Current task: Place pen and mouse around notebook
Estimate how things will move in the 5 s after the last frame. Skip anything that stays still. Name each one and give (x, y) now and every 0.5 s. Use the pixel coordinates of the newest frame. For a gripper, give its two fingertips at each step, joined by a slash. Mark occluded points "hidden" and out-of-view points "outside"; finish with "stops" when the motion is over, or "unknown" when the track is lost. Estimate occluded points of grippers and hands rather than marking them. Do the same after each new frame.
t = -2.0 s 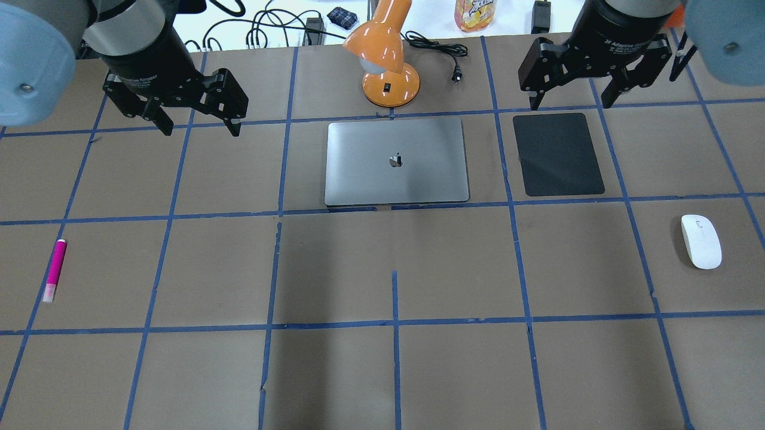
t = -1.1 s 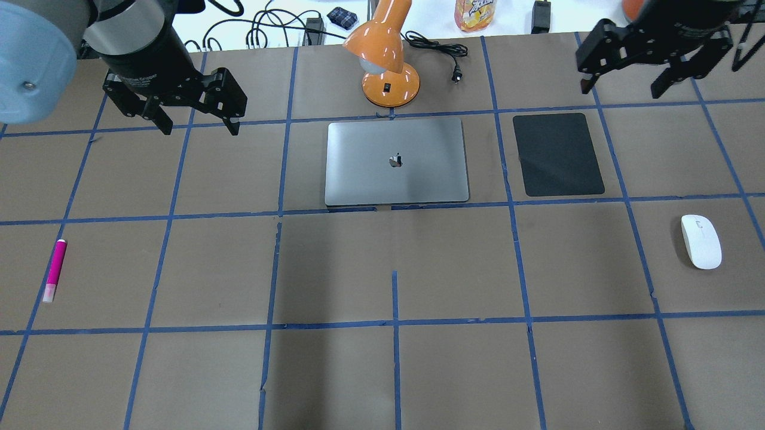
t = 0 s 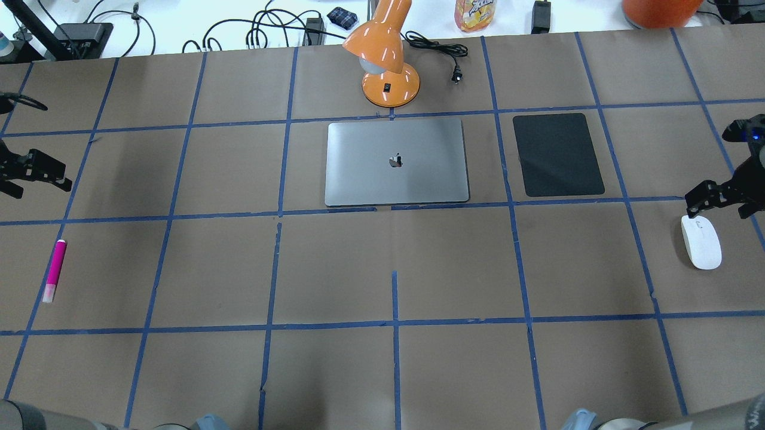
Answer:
pink pen: (55, 270) (55, 270) (55, 270) (55, 270) (53, 270) (63, 265) (96, 252) (174, 246) (297, 235) (369, 237) (395, 242)
white computer mouse: (702, 241) (702, 241) (702, 241) (702, 241) (681, 192) (645, 156) (583, 143) (562, 146) stops
robot's left gripper: (22, 191)/(67, 185) (13, 228)/(58, 226) (24, 248)/(67, 245) (39, 261)/(68, 258) (45, 268)/(53, 267) (53, 262)/(61, 260) (91, 249)/(100, 245) (173, 248)/(181, 242) (297, 238)/(301, 230) (366, 239)/(367, 231) (390, 250)/(391, 242)
robot's right gripper: (690, 212)/(740, 213) (672, 236)/(715, 235) (677, 242)/(720, 241) (684, 242)/(714, 242) (686, 218)/(715, 217) (614, 139)/(641, 135) (551, 137)/(576, 136) (544, 151)/(569, 151) (537, 135)/(576, 135) (549, 111)/(593, 111) (561, 99)/(616, 97)

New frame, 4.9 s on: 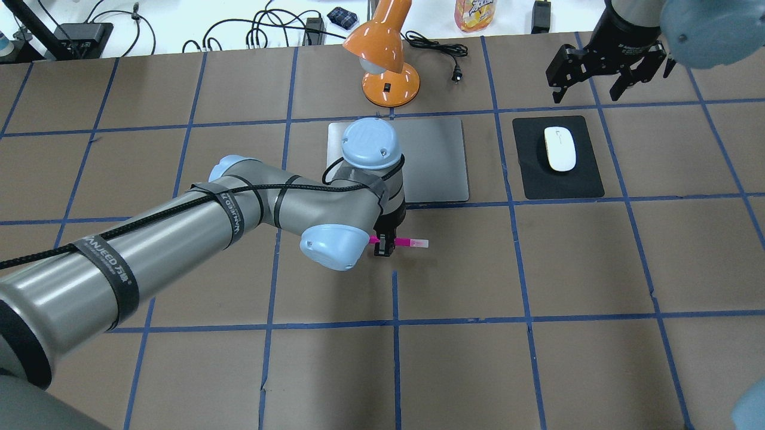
robot's left gripper: (388, 246)/(389, 238) (389, 257)/(390, 250) (374, 255)/(378, 233) (329, 235)/(344, 197) (225, 201)/(265, 167) (167, 182)/(222, 162) (146, 165)/(206, 155) (134, 152)/(197, 143) (133, 151)/(196, 141) (135, 143)/(197, 134) (133, 144)/(196, 134)
robot's right gripper: (558, 99)/(610, 97) (582, 105)/(645, 103) (588, 108)/(654, 105) stops

